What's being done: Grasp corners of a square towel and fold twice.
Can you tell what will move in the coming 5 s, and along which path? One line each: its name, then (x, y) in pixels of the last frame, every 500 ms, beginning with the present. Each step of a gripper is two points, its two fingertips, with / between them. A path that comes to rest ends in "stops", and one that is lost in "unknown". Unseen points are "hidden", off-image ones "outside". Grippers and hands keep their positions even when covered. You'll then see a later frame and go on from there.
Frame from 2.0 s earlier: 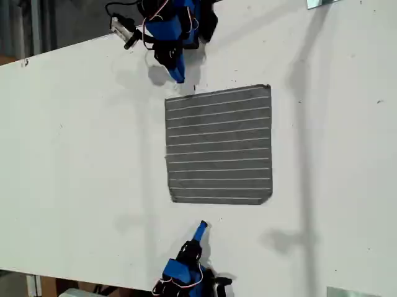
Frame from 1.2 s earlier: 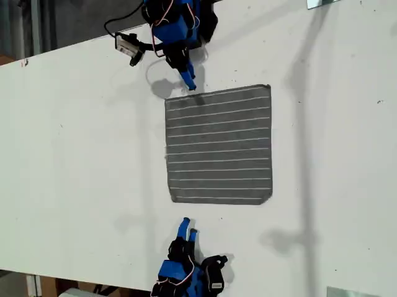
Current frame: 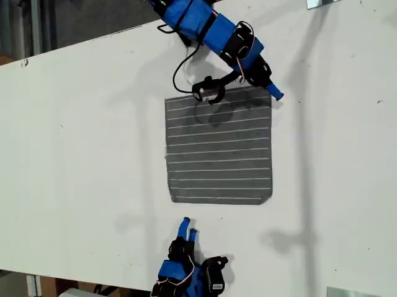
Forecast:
gray striped towel: (220, 147) (220, 147) (220, 147) (219, 147) (219, 147) (219, 147) (219, 147) (219, 147) (214, 149) (208, 151) (201, 152)
robot's left gripper: (194, 227)/(191, 219) (195, 227)/(192, 219) (196, 227)/(193, 220) (199, 228)/(196, 221) (221, 221)/(222, 212) (257, 213)/(261, 202) (266, 201)/(271, 190) (265, 194)/(270, 183) (266, 192)/(266, 192) (258, 201)/(258, 201) (226, 198)/(227, 198)
robot's right gripper: (266, 82)/(256, 66) (261, 88)/(253, 74) (256, 96)/(250, 86) (257, 98)/(256, 98) (257, 99)/(256, 98) (256, 98)/(256, 98) (257, 99)/(256, 98) (257, 99)/(257, 98) (257, 99)/(257, 98) (244, 94)/(243, 94) (215, 102)/(215, 102)

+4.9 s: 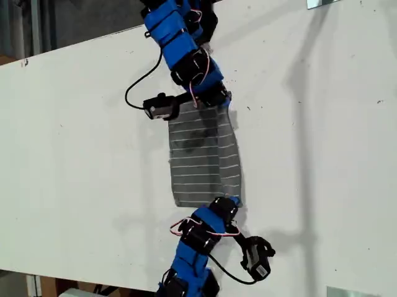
gray striped towel: (204, 152) (194, 152) (191, 153) (188, 153) (189, 154) (189, 155) (189, 155) (189, 155) (189, 156) (188, 150) (186, 136)
robot's left gripper: (238, 199)/(238, 199) (199, 198)/(199, 198) (180, 201)/(180, 200) (181, 202)/(181, 202) (191, 206)/(191, 206) (192, 206)/(194, 202) (186, 208)/(191, 195) (178, 220)/(182, 207) (183, 219)/(186, 207) (187, 219)/(190, 207) (197, 220)/(198, 208)
robot's right gripper: (224, 100)/(224, 99) (193, 103)/(193, 103) (174, 101)/(174, 101) (178, 98)/(178, 98) (196, 91)/(196, 91) (196, 92)/(196, 89) (194, 94)/(190, 78) (189, 94)/(185, 77) (188, 96)/(184, 78) (190, 110)/(189, 108) (188, 89)/(187, 89)

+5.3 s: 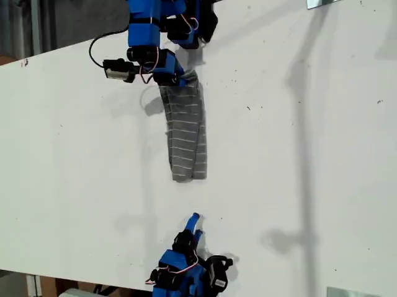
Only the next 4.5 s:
gray striped towel: (185, 126) (184, 119) (184, 123) (186, 136) (187, 139) stops
robot's left gripper: (199, 226)/(198, 215) (200, 226)/(198, 216) (200, 229)/(198, 219) (199, 229)/(196, 220) (199, 229)/(196, 220) (199, 229)/(196, 220) (199, 229)/(196, 220) (199, 229)/(196, 220) (199, 228)/(196, 220) (200, 227)/(203, 223)
robot's right gripper: (182, 79)/(182, 78) (180, 67)/(180, 66) (173, 89)/(173, 89) (170, 135)/(170, 134) (176, 146)/(173, 140) (166, 135)/(162, 123) (178, 107)/(178, 95) (188, 89)/(191, 80) (195, 80)/(197, 71) (194, 79)/(196, 70)

